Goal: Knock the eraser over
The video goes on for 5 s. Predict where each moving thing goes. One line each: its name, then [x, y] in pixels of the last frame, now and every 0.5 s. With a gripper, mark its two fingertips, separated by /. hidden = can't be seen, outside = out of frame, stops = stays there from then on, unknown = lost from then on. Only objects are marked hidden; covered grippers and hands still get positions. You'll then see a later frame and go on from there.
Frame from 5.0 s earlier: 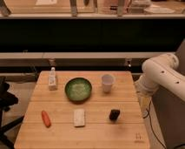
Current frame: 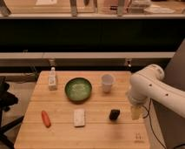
robot's right gripper: [134, 118]/[127, 97] [133, 118]/[127, 99] [132, 116]/[127, 101] [130, 110]/[129, 107] [125, 111]/[124, 110] [121, 113]/[121, 111] [115, 115]/[115, 113] [114, 116]/[113, 115] [113, 116]/[112, 115] stops

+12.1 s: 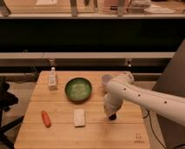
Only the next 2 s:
black eraser: [113, 114] [113, 114] [113, 113] [113, 111] [113, 107]
robot's right gripper: [108, 114]/[108, 113] [108, 114]/[108, 113] [109, 114]/[108, 113] [114, 108]/[110, 102] [119, 110]/[107, 97]

